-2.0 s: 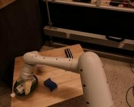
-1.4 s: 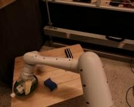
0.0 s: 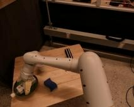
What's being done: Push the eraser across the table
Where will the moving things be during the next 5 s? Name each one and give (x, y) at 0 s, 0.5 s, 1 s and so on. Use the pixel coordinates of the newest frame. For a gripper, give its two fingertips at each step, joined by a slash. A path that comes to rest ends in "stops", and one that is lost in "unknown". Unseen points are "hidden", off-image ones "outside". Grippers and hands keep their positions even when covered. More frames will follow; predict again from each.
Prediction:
robot's right gripper: (18, 84)/(26, 95) (18, 83)/(26, 94) (26, 73)/(33, 83) (38, 59)/(44, 69) (46, 52)/(52, 62) (46, 52)/(52, 62) (51, 51)/(57, 62) (57, 48)/(63, 61) (59, 47)/(65, 58) (64, 42)/(70, 53) (64, 42)/(70, 53)

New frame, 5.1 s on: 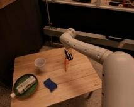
robot's right gripper: (64, 42)/(69, 53) (68, 41)/(72, 51) (75, 45)/(76, 49) (75, 48)/(75, 49) (74, 48)/(74, 48) (73, 48)/(73, 49) (73, 50)/(73, 51) (73, 53)/(73, 53) stops

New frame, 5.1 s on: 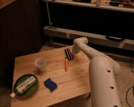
robot's right gripper: (72, 53)/(73, 54) (72, 53)/(73, 54) (72, 53)/(73, 54) (70, 51)/(71, 55) (70, 52)/(70, 53) (68, 51)/(68, 52) (67, 50)/(68, 51) (68, 50)/(68, 51) (70, 49)/(70, 50) (74, 48)/(74, 48) (72, 48)/(72, 49)

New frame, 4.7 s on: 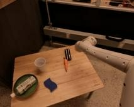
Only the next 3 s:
robot's right gripper: (75, 47)/(75, 48) (72, 48)/(72, 49) (70, 50)/(70, 50) (71, 51)/(71, 51) (75, 50)/(75, 50) (76, 50)/(76, 50) (78, 50)/(77, 50)

